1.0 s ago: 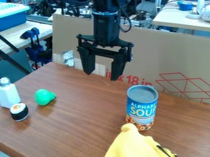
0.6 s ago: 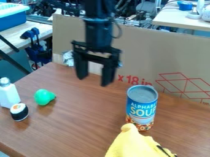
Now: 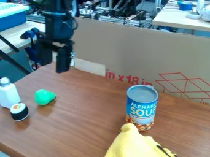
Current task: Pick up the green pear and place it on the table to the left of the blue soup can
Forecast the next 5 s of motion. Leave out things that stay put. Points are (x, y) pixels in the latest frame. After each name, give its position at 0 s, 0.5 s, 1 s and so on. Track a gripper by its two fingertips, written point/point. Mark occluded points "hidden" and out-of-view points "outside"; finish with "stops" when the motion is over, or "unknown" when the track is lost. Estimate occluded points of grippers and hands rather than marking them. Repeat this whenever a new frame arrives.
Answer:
green pear: (44, 97) (44, 97) (44, 97) (44, 98) (44, 98) (45, 98) (49, 92) (71, 71) (80, 98) (87, 117) (86, 119)
black robot gripper: (44, 65)/(59, 73) (19, 80)/(34, 88) (28, 87)/(41, 92) (30, 92)/(43, 97) (32, 97)/(45, 102) (34, 102)/(47, 107) (38, 97)/(52, 103) (60, 76)/(76, 84) (68, 102)/(83, 111) (76, 120)/(89, 129) (74, 118)/(88, 127)

